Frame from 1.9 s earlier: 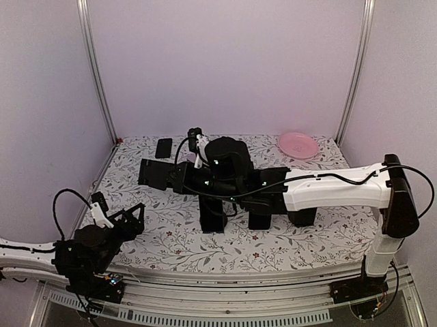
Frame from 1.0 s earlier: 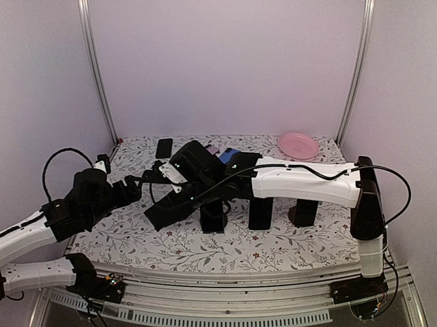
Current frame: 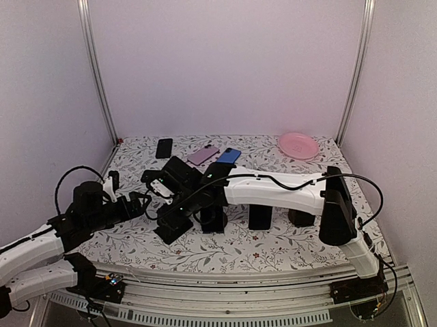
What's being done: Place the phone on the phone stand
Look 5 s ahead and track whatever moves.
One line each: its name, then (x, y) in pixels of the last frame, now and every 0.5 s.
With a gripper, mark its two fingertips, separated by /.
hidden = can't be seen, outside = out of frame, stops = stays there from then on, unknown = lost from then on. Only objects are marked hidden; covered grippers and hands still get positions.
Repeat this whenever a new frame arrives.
black folding phone stand: (173, 228) (174, 227) (175, 227) (177, 228) (177, 228) (176, 225) (174, 221) (173, 220) stops
robot's left gripper: (135, 205)/(151, 198) (147, 214)/(167, 215) (152, 219)/(173, 224) (161, 217)/(181, 225) (162, 217)/(184, 225) (166, 215)/(183, 221) (164, 205)/(182, 210) (161, 208)/(180, 211) (158, 209)/(184, 212) (154, 196)/(180, 196) (145, 178)/(170, 173)
robot's right gripper: (163, 221)/(174, 210) (167, 194)/(194, 175) (189, 188)/(219, 170) (201, 187)/(230, 170) (206, 183)/(235, 168) (218, 180)/(249, 168) (240, 182)/(268, 175) (245, 179)/(273, 174) stops

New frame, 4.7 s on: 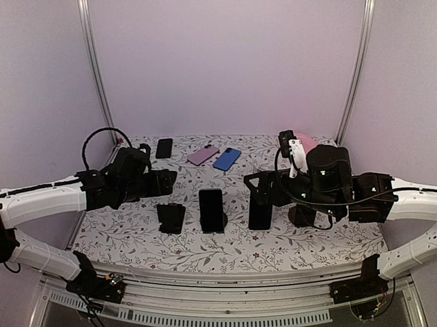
black phone: (159, 176) (159, 176) (159, 176) (158, 178) (154, 181) (148, 184) (145, 186) (145, 186) (144, 186) (142, 187) (141, 189)
robot's left gripper: (147, 183)/(173, 179) (149, 170)/(172, 163) (168, 163)/(188, 157) (176, 168)/(195, 161) (162, 181)/(183, 176) (146, 174)/(168, 171) (133, 180)/(154, 179) (136, 182)/(156, 182) (138, 184)/(153, 183) (127, 193)/(149, 191) (131, 191)/(150, 188)
robot's right gripper: (245, 178)/(273, 175) (245, 181)/(273, 177) (246, 183)/(274, 179) (249, 184)/(276, 181) (247, 186)/(274, 182) (243, 188)/(270, 184) (242, 190)/(269, 186) (243, 192)/(269, 188) (241, 191)/(267, 187) (238, 192)/(263, 188) (243, 195)/(267, 191)

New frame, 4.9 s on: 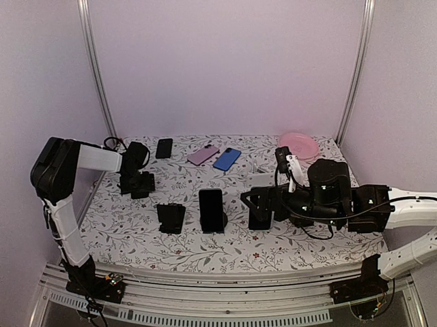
black phone: (141, 187) (141, 198) (141, 209) (141, 210) (141, 210) (140, 211) (142, 209) (150, 200) (159, 191) (168, 185) (175, 186)
robot's left gripper: (130, 191)/(151, 188) (131, 193)/(148, 190) (132, 213)/(151, 210) (130, 212)/(151, 207) (133, 209)/(153, 205) (132, 210)/(150, 207) (126, 205)/(144, 201) (130, 189)/(148, 186) (145, 183)/(164, 185) (161, 181)/(179, 188) (166, 181)/(185, 189)
robot's right gripper: (242, 196)/(266, 191) (244, 197)/(268, 193) (239, 200)/(263, 196) (238, 202)/(262, 197) (239, 200)/(263, 195) (239, 200)/(263, 195) (221, 195)/(247, 190) (190, 174)/(217, 169) (169, 167)/(194, 164) (166, 171)/(188, 171) (177, 170)/(179, 170)

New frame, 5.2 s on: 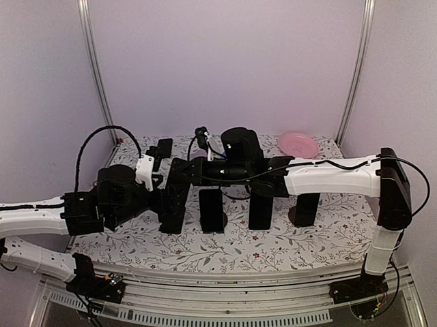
black phone: (176, 187) (188, 175) (204, 160) (213, 153) (215, 156) (210, 154) (196, 130) (168, 126) (175, 173) (159, 176) (157, 177)
robot's left gripper: (163, 178)/(188, 188) (167, 184)/(195, 204) (173, 173)/(205, 196) (203, 171)/(217, 188) (207, 166)/(212, 172) (204, 164)/(205, 166) (178, 145)/(180, 147) (160, 140)/(162, 140) (164, 183)/(164, 184) (151, 187)/(150, 188) (149, 188)/(148, 189)
robot's right gripper: (179, 171)/(180, 171) (190, 162)/(192, 162) (212, 143)/(214, 145) (223, 139)/(225, 141) (227, 145)/(228, 147) (223, 139)/(231, 150) (222, 129)/(241, 143) (230, 130)/(249, 136) (200, 153)/(220, 152) (180, 153)/(193, 152) (169, 157)/(174, 156)

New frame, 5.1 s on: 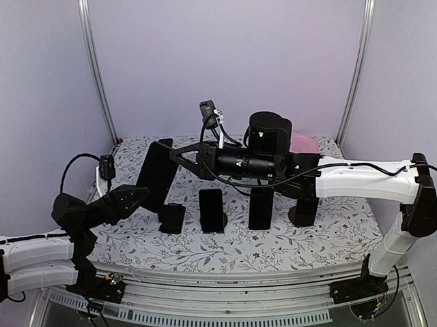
black phone: (156, 177) (161, 187) (171, 192) (162, 189) (159, 197) (162, 204) (164, 210) stops
robot's left gripper: (150, 189)/(149, 189) (157, 178)/(153, 184) (144, 173)/(156, 177) (141, 182)/(163, 188) (111, 187)/(134, 182) (100, 190)/(122, 183) (97, 192)/(119, 185) stops
robot's right gripper: (171, 156)/(172, 156) (172, 166)/(174, 165) (179, 166)/(181, 165) (164, 169)/(167, 167) (159, 181)/(161, 179) (163, 189)/(164, 187) (165, 196)/(166, 193) (168, 198)/(169, 196) (167, 198)/(168, 196) (168, 198)/(169, 196) (166, 200)/(170, 192)

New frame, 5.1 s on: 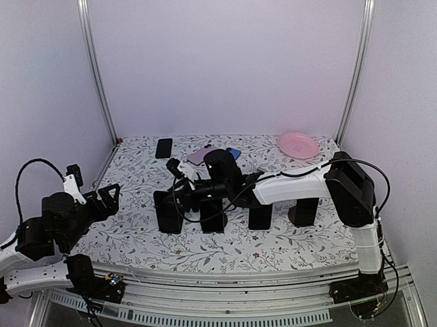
robot's left gripper: (97, 193)/(119, 187) (102, 192)/(124, 185) (113, 166)/(136, 157) (128, 148)/(150, 141) (144, 141)/(165, 137) (150, 149)/(170, 147) (149, 154)/(169, 152) (143, 131)/(163, 126) (134, 129)/(155, 122) (129, 131)/(150, 125) (129, 139)/(150, 133)
robot's right gripper: (166, 201)/(171, 191) (164, 201)/(175, 183) (169, 172)/(186, 153) (216, 165)/(238, 151) (250, 164)/(268, 153) (260, 163)/(282, 159) (278, 144)/(300, 150) (276, 161)/(291, 165) (267, 168)/(279, 170) (258, 173)/(268, 174) (253, 175)/(257, 176)

